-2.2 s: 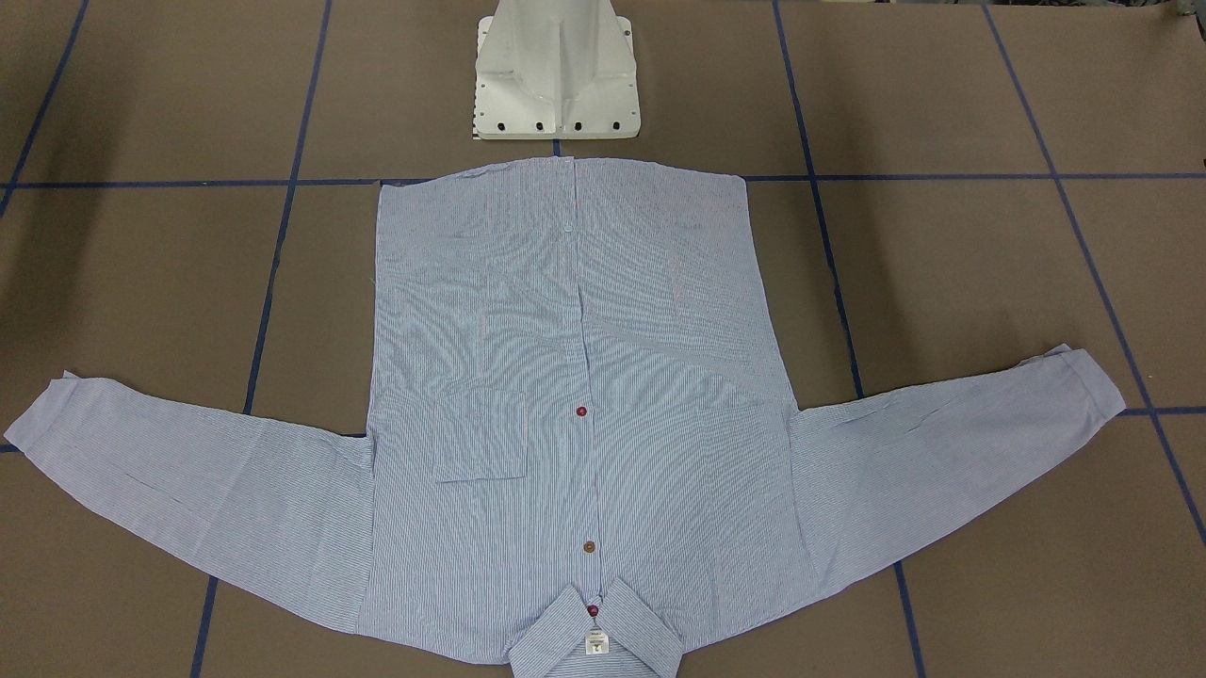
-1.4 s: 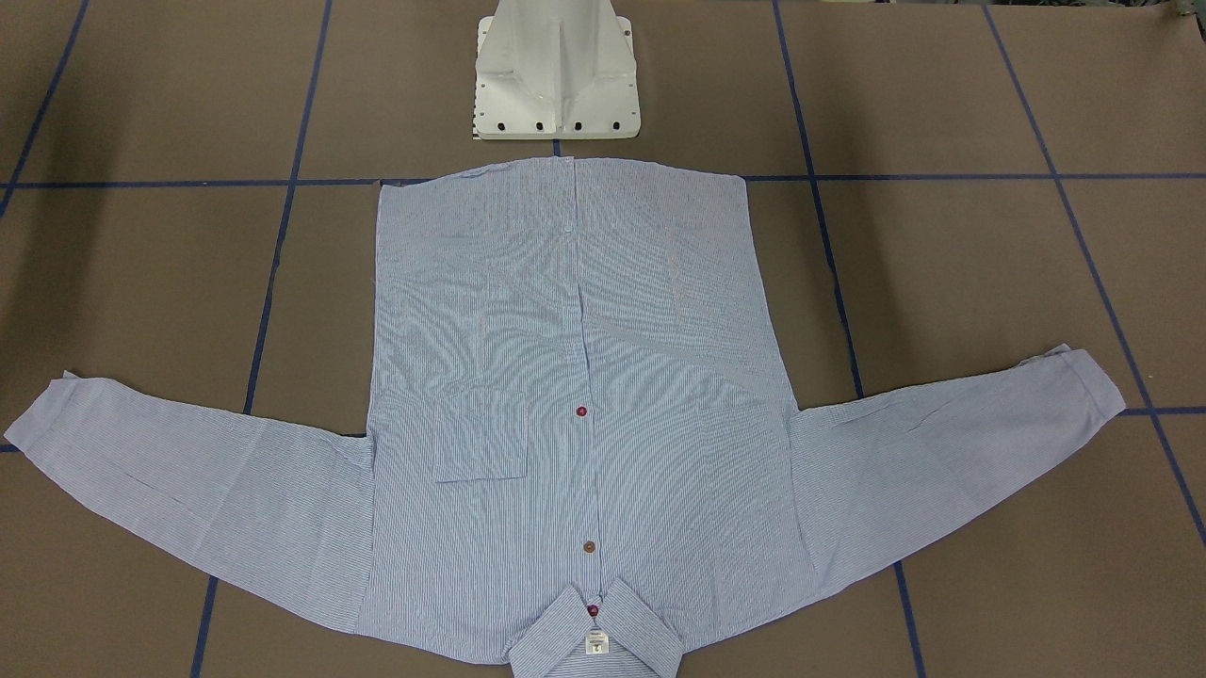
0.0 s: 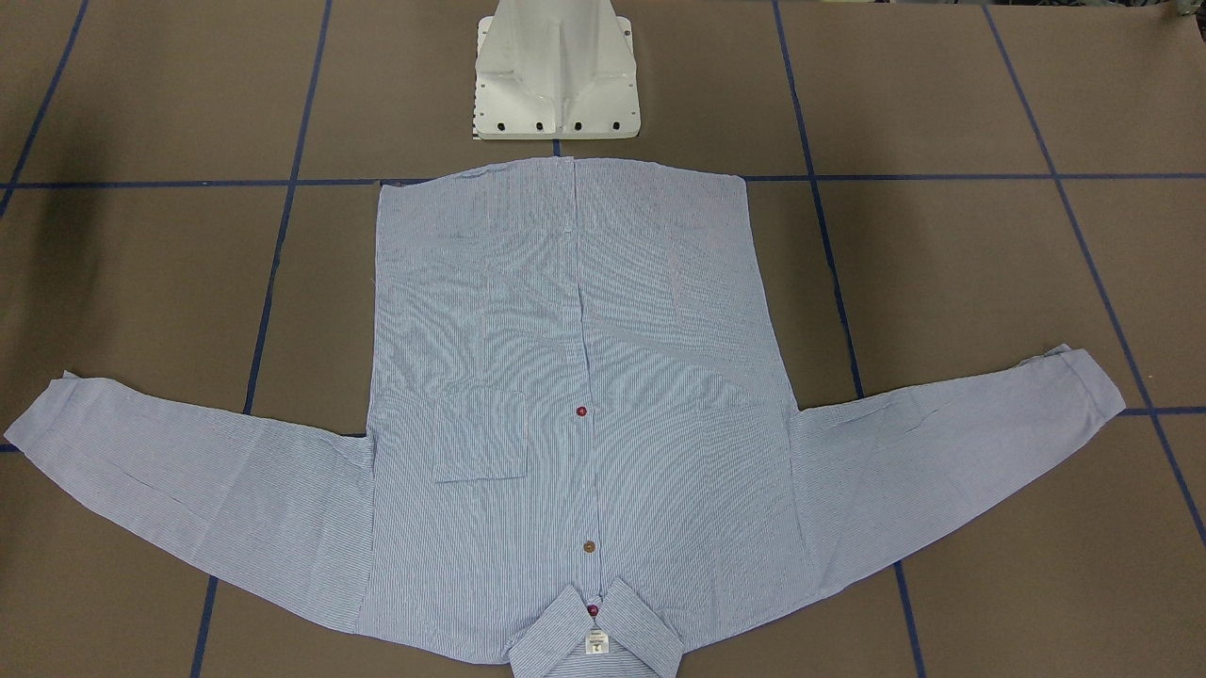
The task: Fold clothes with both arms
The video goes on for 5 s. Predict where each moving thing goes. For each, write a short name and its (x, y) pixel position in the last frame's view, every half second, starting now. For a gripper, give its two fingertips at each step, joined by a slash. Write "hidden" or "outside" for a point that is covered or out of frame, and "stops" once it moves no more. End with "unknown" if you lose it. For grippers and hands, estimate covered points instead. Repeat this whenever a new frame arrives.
light blue striped shirt: (580, 435) (580, 435) (580, 435) (580, 435) (580, 435) (580, 435) (581, 435) (582, 435) (595, 434) (612, 431) (624, 426)
robot's right gripper: outside (1, 370)/outside (38, 386)/(4, 384) (55, 390)/(27, 388) (64, 393)/(35, 389) (69, 394)/(41, 390) (68, 395)/(54, 393) (79, 384)/(79, 384) (188, 418)/(188, 418) (410, 424)/(409, 424) (599, 413)/(599, 413)

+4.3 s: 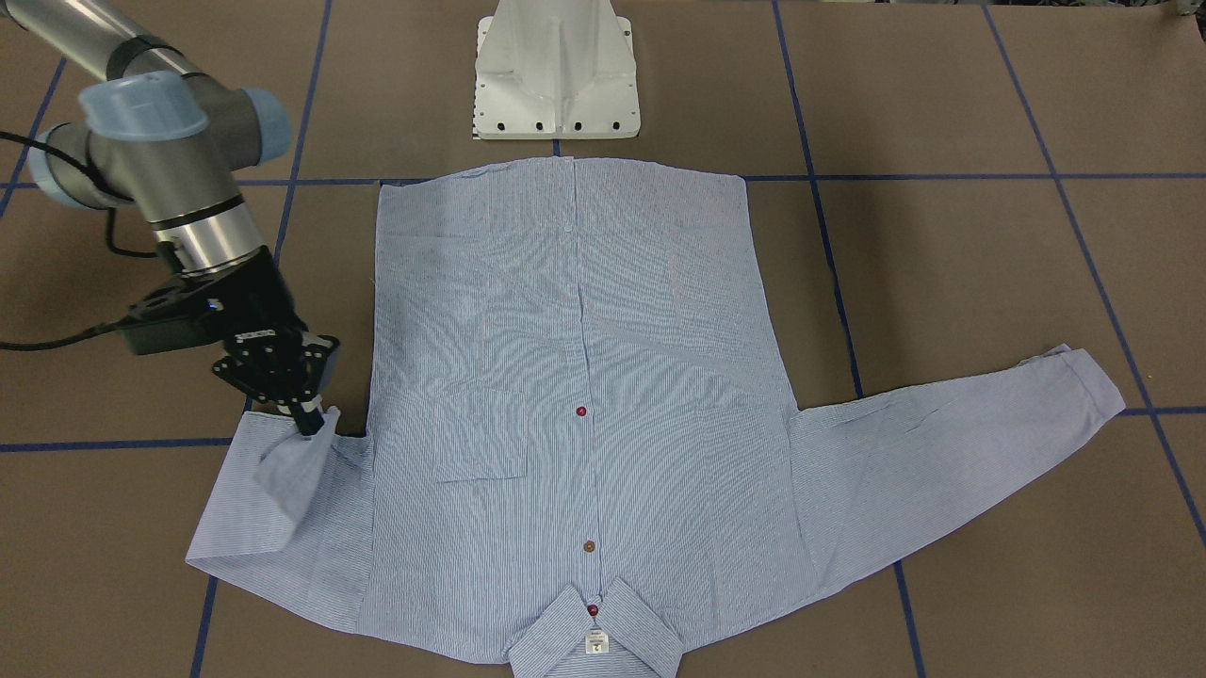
light blue striped shirt: (607, 433) (619, 428) (631, 423) stops
robot's left gripper: outside outside outside outside outside outside outside outside/(1204, 297) outside/(1152, 305) (1160, 337)/(1109, 322) (1123, 358)/(1072, 344)
robot's right gripper: (309, 432)/(308, 432) (524, 421)/(524, 421) (654, 403)/(654, 403) (697, 402)/(697, 402) (711, 388)/(697, 389) (693, 393)/(618, 381) (506, 437)/(411, 429) (216, 394)/(105, 409) outside outside outside

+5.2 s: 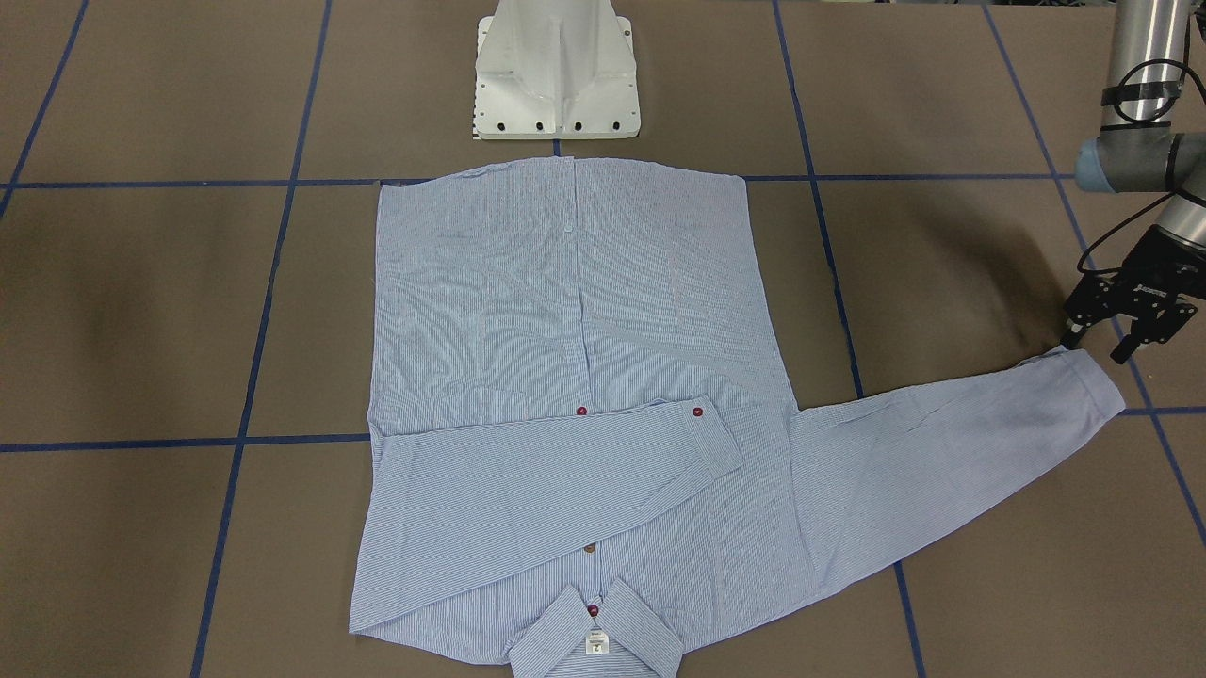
light blue striped shirt: (635, 422) (635, 422) (635, 422) (630, 422) (625, 422) (619, 422) (603, 418) (587, 415) stops
robot's left gripper: (1112, 361)/(1064, 347) (1097, 362)/(1056, 350) (1076, 366)/(1062, 362) (1044, 359)/(1043, 359) (989, 363)/(988, 362) (834, 409)/(833, 408) (632, 394)/(630, 393) (539, 361)/(538, 360) (510, 362)/(490, 352) (546, 344)/(481, 312) (612, 263)/(549, 226)
robot's right gripper: outside outside outside outside outside outside outside outside outside outside (112, 262)/(21, 272)

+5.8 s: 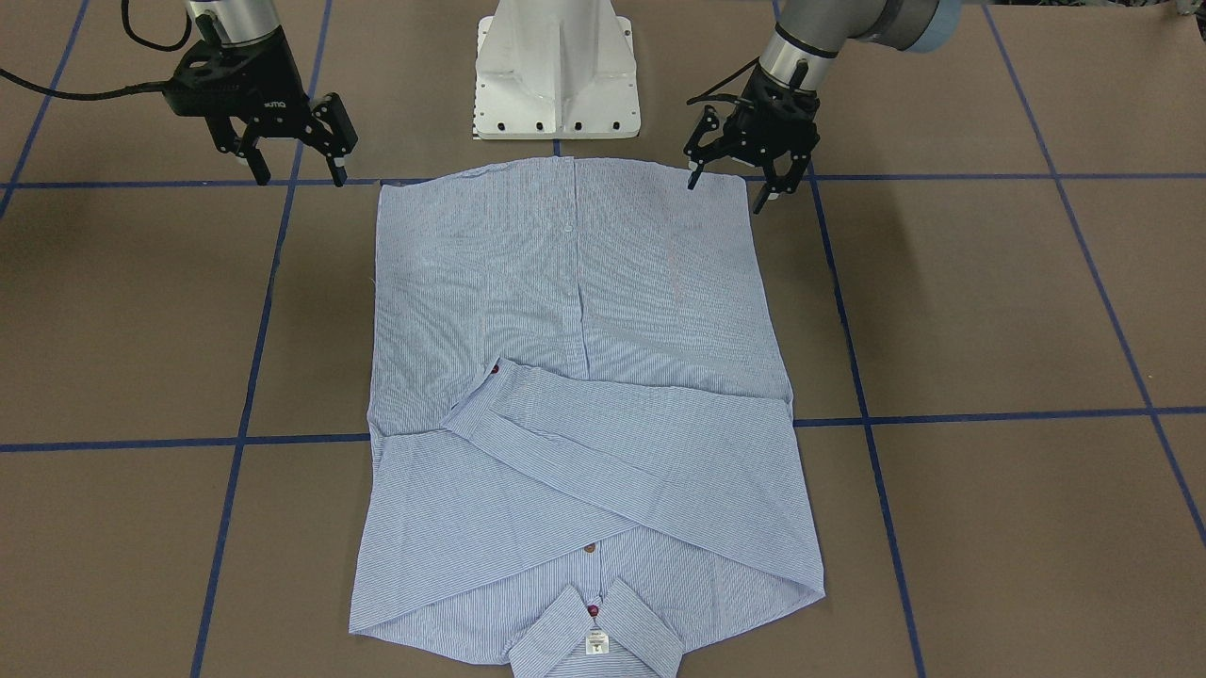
robot's left gripper: (750, 212)/(692, 190) (750, 198)/(698, 185) (746, 192)/(702, 185) (741, 187)/(706, 184) (748, 185)/(713, 183) (744, 185)/(718, 184) (728, 183)/(726, 183) stops
robot's right gripper: (339, 186)/(269, 185) (352, 180)/(282, 180) (352, 181)/(283, 180) (352, 181)/(283, 180) (352, 182)/(282, 181) (353, 182)/(284, 181) (350, 183)/(281, 182) (342, 183)/(278, 183) (364, 181)/(310, 177) (395, 196)/(357, 190) (399, 199)/(364, 194)

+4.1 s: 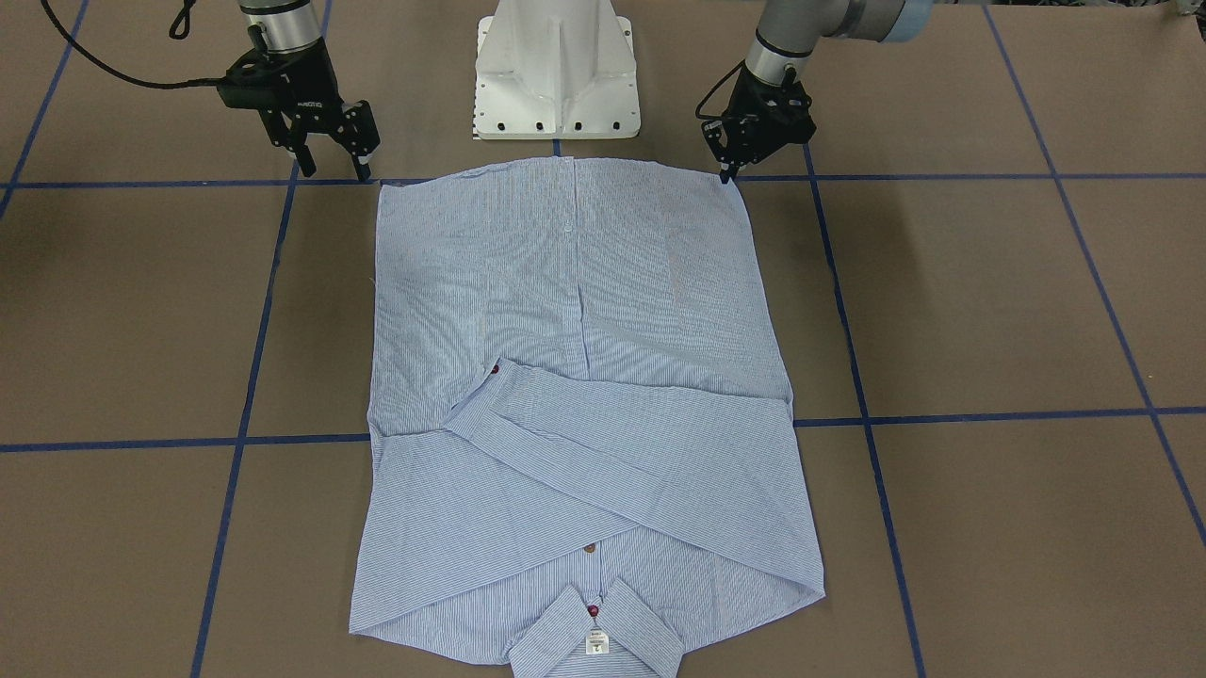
light blue striped shirt: (582, 414) (582, 414) (582, 414) (582, 414) (581, 412) (580, 409) (562, 384) (559, 374) (556, 365) (554, 360) (555, 373)
robot's left gripper: (725, 184)/(724, 184) (726, 188)/(725, 188) (726, 188)/(725, 188) (726, 188)/(725, 188) (726, 188)/(725, 188) (721, 177)/(719, 177) (724, 94)/(723, 94) (729, 10)/(728, 9) (707, 146)/(706, 146) (727, 262)/(725, 261) (713, 368)/(712, 368)
robot's right gripper: (372, 183)/(323, 178) (397, 199)/(361, 193) (399, 199)/(364, 193) (399, 196)/(376, 193) (392, 197)/(387, 196) (382, 174)/(381, 174) (339, 63)/(338, 63) (329, 34)/(328, 34) (323, 105)/(322, 105) (340, 251)/(339, 251) (347, 374)/(345, 373)

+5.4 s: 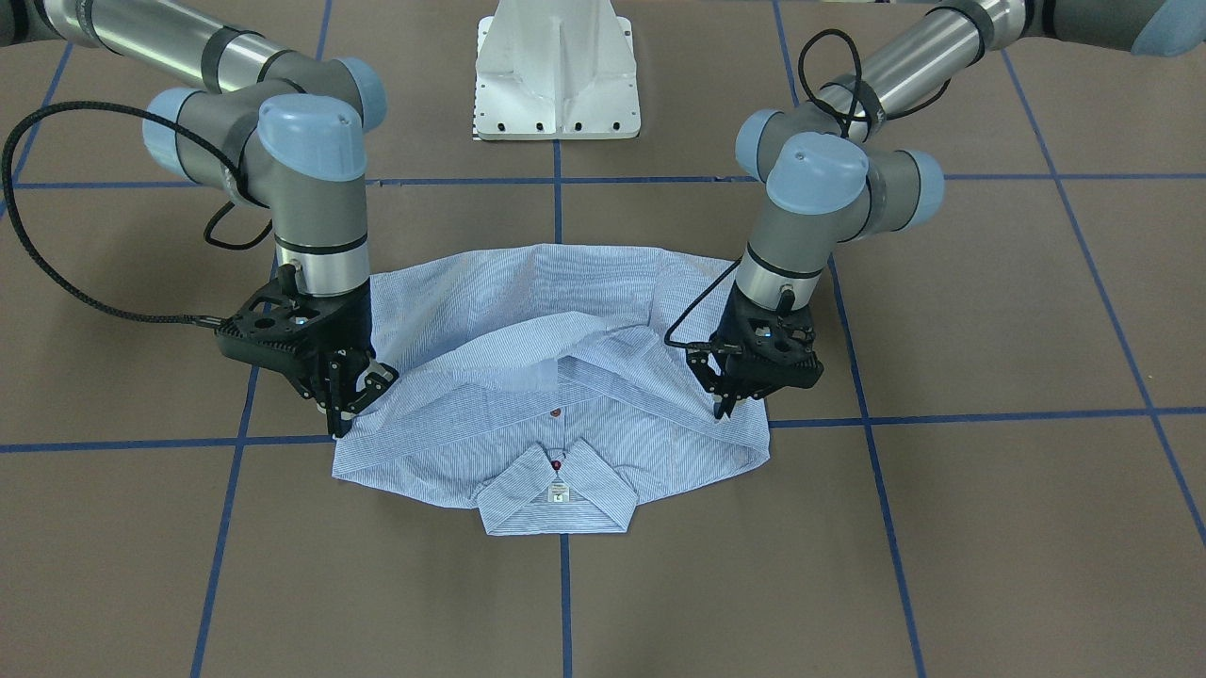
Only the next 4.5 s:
light blue striped shirt: (556, 382) (556, 387) (556, 392) (555, 394) (554, 396) (554, 397) (554, 397) (563, 397) (573, 397) (579, 397)
robot's left gripper: (723, 416)/(722, 416) (751, 447)/(750, 447) (771, 460)/(769, 459) (790, 462)/(767, 454) (834, 389)/(770, 359) (799, 327)/(743, 301) (766, 309)/(721, 290) (737, 294)/(715, 284) (741, 284)/(740, 284) (812, 348)/(811, 348)
robot's right gripper: (341, 434)/(340, 433) (328, 453)/(326, 453) (325, 465)/(322, 464) (334, 474)/(307, 468) (348, 453)/(271, 444) (344, 455)/(266, 445) (345, 456)/(267, 445) (347, 454)/(269, 445) (351, 452)/(273, 443) (355, 450)/(278, 441)

